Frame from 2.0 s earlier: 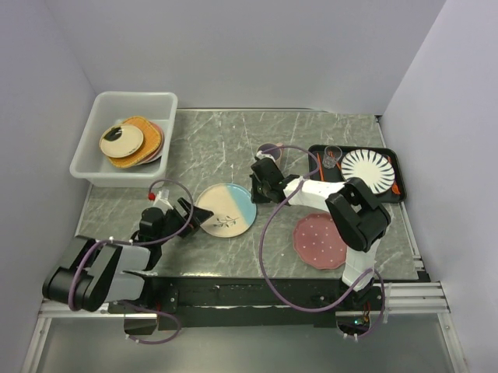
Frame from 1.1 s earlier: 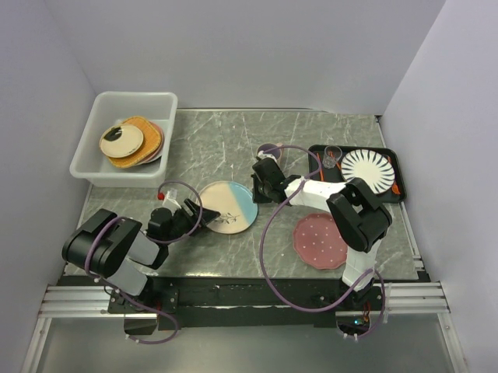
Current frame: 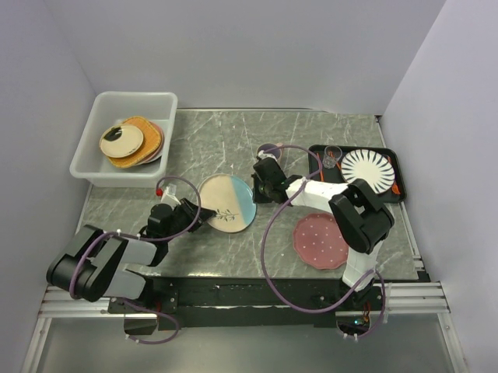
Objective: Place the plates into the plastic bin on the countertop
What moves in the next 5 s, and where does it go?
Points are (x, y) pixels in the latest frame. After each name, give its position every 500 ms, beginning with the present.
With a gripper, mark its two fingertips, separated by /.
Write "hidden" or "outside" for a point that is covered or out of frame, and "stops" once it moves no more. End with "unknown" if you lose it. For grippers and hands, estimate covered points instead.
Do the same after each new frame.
cream and blue plate: (226, 204) (226, 204) (226, 204) (225, 199) (223, 186) (205, 164) (185, 142) (160, 131) (142, 127) (130, 129) (125, 132)
robot's left gripper: (214, 213)/(215, 211) (213, 213)/(214, 212) (211, 212)/(213, 211) (211, 207)/(213, 206) (211, 194)/(213, 193) (189, 174)/(191, 172) (172, 148)/(174, 147) (154, 142)/(156, 140) (133, 142)/(134, 139) (124, 141)/(124, 138) (118, 141)/(119, 138)
robot's right gripper: (254, 199)/(254, 199) (246, 206)/(257, 205) (236, 204)/(258, 201) (239, 199)/(260, 195) (240, 199)/(262, 195) (242, 203)/(263, 198) (240, 205)/(262, 200) (240, 207)/(261, 202) (237, 210)/(259, 205) stops

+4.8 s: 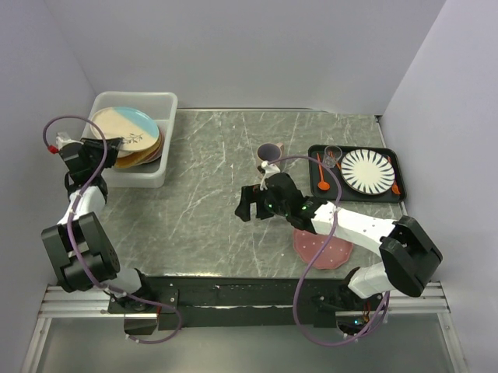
cream and blue plate: (124, 130) (126, 135) (126, 138) (125, 142) (120, 145) stops
robot's left gripper: (119, 141)/(120, 138) (120, 144)/(120, 141) (120, 148)/(122, 141) (113, 159)/(123, 138) (103, 150)/(118, 128) (136, 143)/(155, 127) (178, 155)/(200, 146) (221, 183)/(243, 182) (251, 199)/(271, 201) (276, 217)/(292, 220) (288, 222)/(304, 227)
robot's right gripper: (236, 212)/(258, 207) (235, 210)/(257, 204) (235, 210)/(257, 205) (233, 213)/(255, 207) (233, 213)/(255, 207) (238, 212)/(261, 206) (270, 200)/(293, 203) (309, 199)/(332, 210) (325, 202)/(346, 217) stops

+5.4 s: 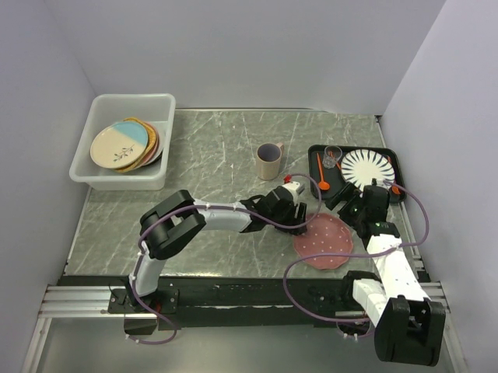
pink polka-dot plate: (323, 241) (323, 241) (324, 245) (305, 231) (286, 216) (274, 211) (262, 211) (247, 209) (228, 202) (213, 191) (203, 178)
robot's left gripper: (291, 225)/(306, 230) (297, 226)/(308, 231) (303, 227)/(303, 227) (286, 218)/(286, 218) (255, 201)/(255, 201) (250, 201)/(250, 201) (236, 202)/(236, 202) (221, 202)/(221, 202) (202, 195)/(202, 195) (186, 185)/(186, 185) (175, 174)/(175, 174)
robot's right gripper: (327, 201)/(346, 217) (327, 202)/(346, 218) (327, 203)/(345, 218) (324, 203)/(342, 218) (306, 211)/(323, 223) (300, 211)/(317, 222) (299, 210)/(316, 221) (298, 211)/(315, 221) (296, 211)/(313, 221) (294, 209)/(311, 219) (291, 209)/(309, 217)

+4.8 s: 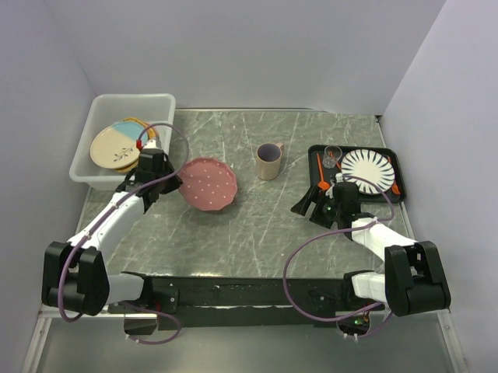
pink polka-dot plate: (207, 184) (194, 163) (175, 153) (156, 144) (139, 136) (134, 135) (133, 142) stops
robot's left gripper: (180, 180)/(180, 180) (165, 162)/(165, 162) (143, 157)/(143, 157) (127, 151)/(127, 151) (112, 147)/(112, 147) (109, 148)/(109, 148) (109, 155)/(109, 155) (110, 157)/(110, 157) (102, 152)/(106, 140) (98, 150)/(106, 127) (119, 138)/(133, 120)

